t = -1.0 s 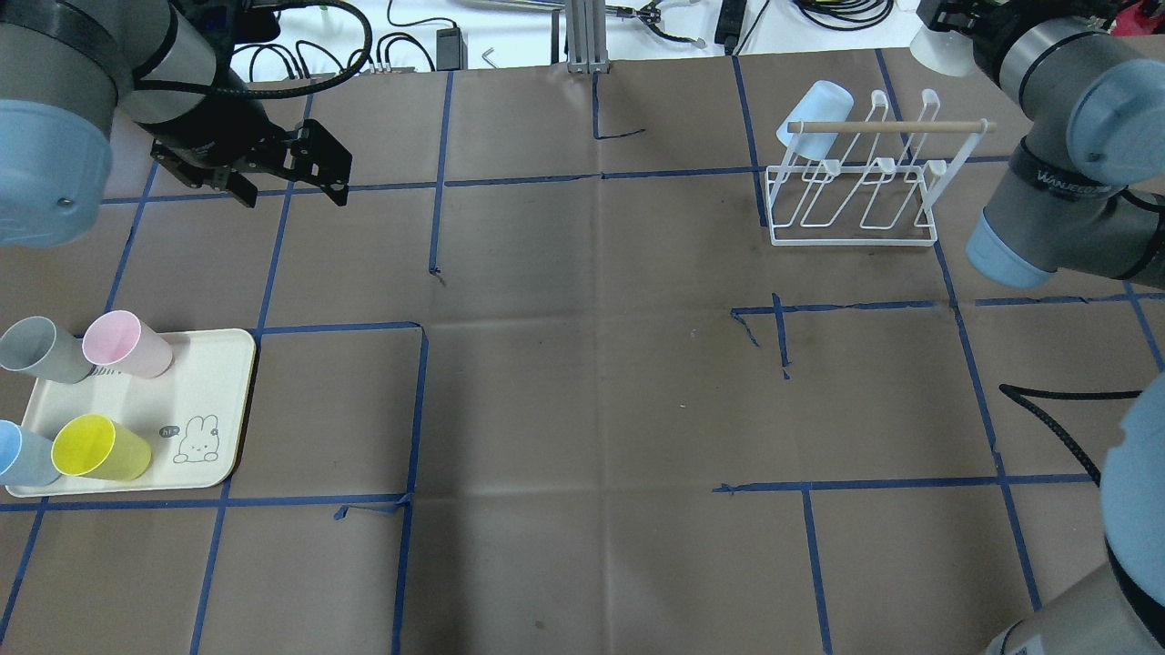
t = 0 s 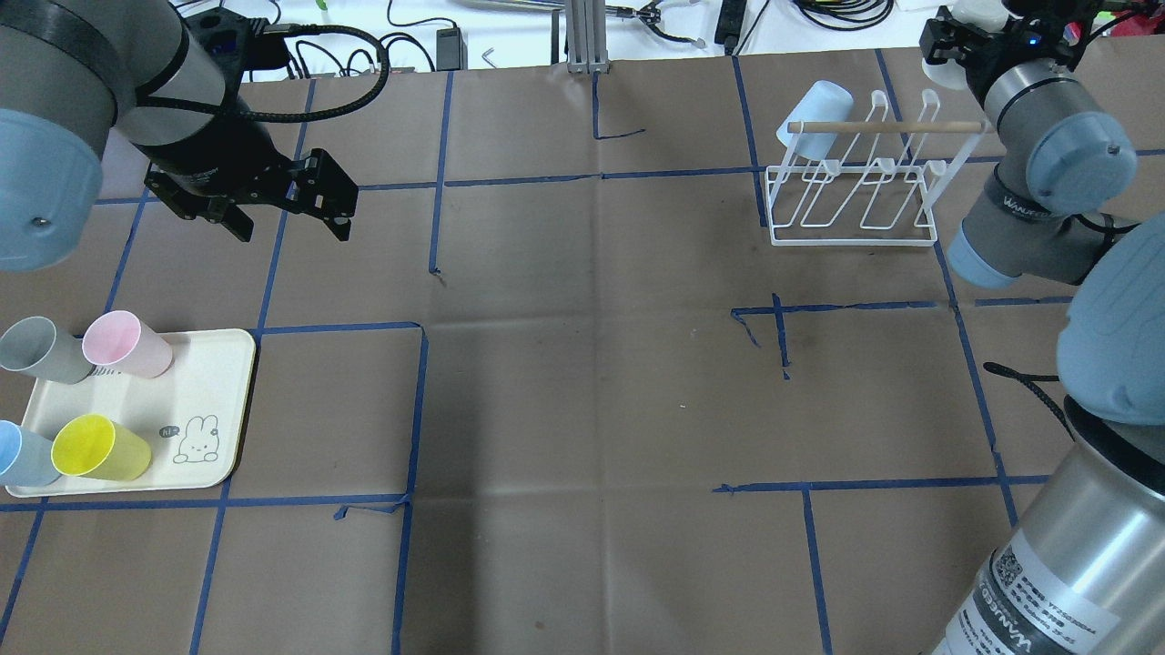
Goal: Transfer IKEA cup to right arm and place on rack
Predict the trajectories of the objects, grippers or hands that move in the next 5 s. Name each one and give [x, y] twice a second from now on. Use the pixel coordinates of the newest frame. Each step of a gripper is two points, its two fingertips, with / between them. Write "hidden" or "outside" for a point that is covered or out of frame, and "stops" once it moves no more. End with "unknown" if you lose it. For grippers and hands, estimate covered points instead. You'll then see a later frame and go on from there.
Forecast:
white cup: [959, 45] [946, 65] [928, 96] [917, 116] [914, 122] [914, 122] hidden hidden [914, 122] hidden hidden
robot's right gripper: [943, 11]/[994, 13] [930, 33]/[980, 35] [925, 47]/[978, 50] [923, 40]/[994, 44] outside [885, 11]/[961, 16] [841, 100]/[920, 106] [803, 212]/[887, 216] [839, 266]/[938, 267] [825, 245]/[927, 246] [794, 253]/[895, 253]

